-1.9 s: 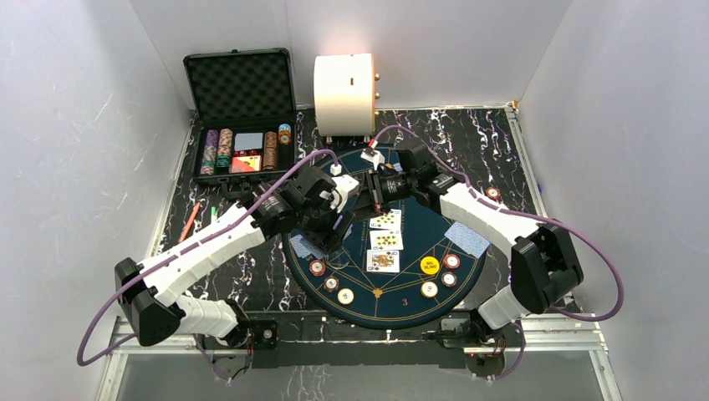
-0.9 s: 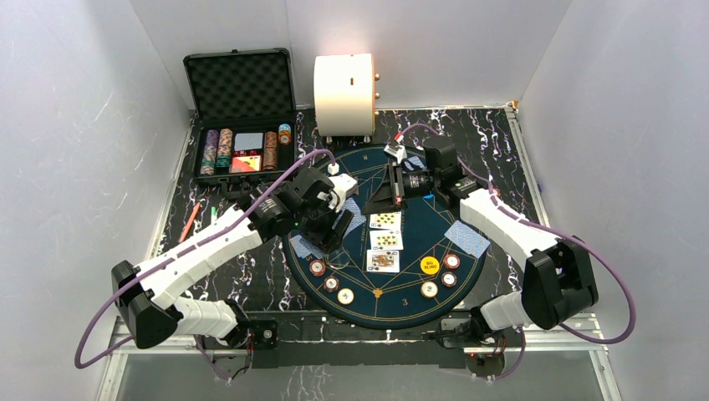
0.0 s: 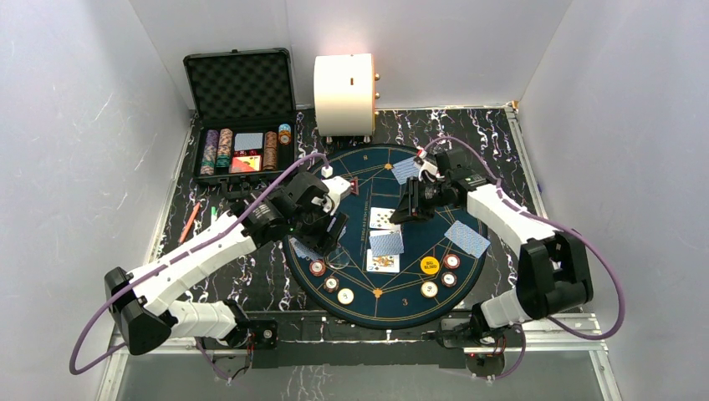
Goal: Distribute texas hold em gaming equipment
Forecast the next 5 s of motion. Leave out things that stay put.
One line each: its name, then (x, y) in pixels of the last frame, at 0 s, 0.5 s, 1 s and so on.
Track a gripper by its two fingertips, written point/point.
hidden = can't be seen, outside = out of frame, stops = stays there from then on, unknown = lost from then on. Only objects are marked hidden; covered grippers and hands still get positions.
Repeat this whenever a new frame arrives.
right gripper: (390, 223)/(390, 217) (393, 245)/(391, 230) (386, 247)/(383, 233) (379, 248)/(375, 235) (371, 248)/(368, 237) (368, 248)/(364, 239) (368, 248)/(363, 241) (377, 246)/(369, 237) (390, 243)/(379, 230) (404, 240)/(390, 222) (408, 242)/(393, 223)

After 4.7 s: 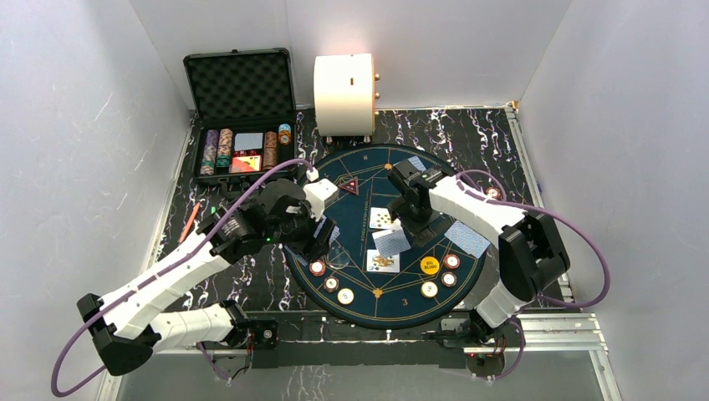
blue-backed playing card: (391, 240) (390, 242) (389, 243) (389, 243) (389, 243) (390, 245) (392, 244) (389, 229) (385, 212) (384, 203) (383, 202)
right gripper: (409, 239)/(393, 219) (407, 243)/(393, 225) (405, 247)/(392, 230) (404, 247)/(391, 230) (404, 247)/(391, 231) (406, 248)/(392, 233) (407, 248)/(394, 231) (403, 233)/(392, 216) (399, 217)/(390, 200) (397, 209)/(390, 194) (395, 209)/(390, 193)

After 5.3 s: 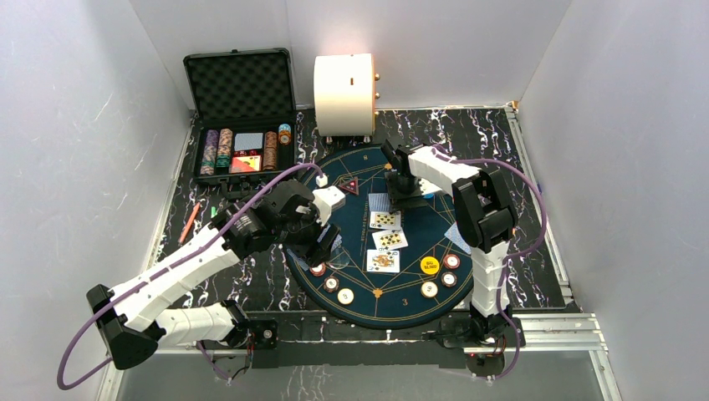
right gripper: (393, 210)/(390, 194) (398, 209)/(392, 192) (384, 209)/(381, 197) (366, 214)/(366, 206) (352, 225)/(350, 216) (342, 231)/(339, 223) (343, 231)/(341, 223) (346, 228)/(345, 221) (350, 226)/(349, 221) stops

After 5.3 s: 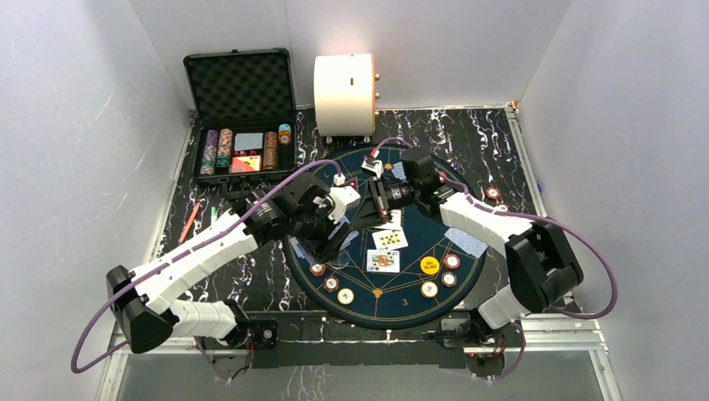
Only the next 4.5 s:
blue-backed playing card: (343, 233) (361, 210) (379, 186) stops
deck of blue-backed cards: (336, 239) (318, 244) (297, 249) (279, 245) (273, 248) (270, 252) (263, 257) stops
left gripper: (330, 259)/(318, 248) (321, 258)/(302, 248) (310, 256)/(284, 247) (294, 245)/(264, 243) (289, 246)/(259, 247) (285, 248)/(256, 253) (277, 251)/(250, 259) (274, 250)/(243, 263) (258, 226)/(238, 221) (232, 188)/(235, 146)
right gripper: (350, 229)/(349, 225) (369, 210)/(368, 206) (389, 189)/(387, 185) (394, 184)/(391, 180) (404, 188)/(396, 179) (419, 183)/(403, 174) (413, 192)/(404, 183) (415, 200)/(406, 189) (442, 197)/(426, 177) (474, 191)/(456, 162)

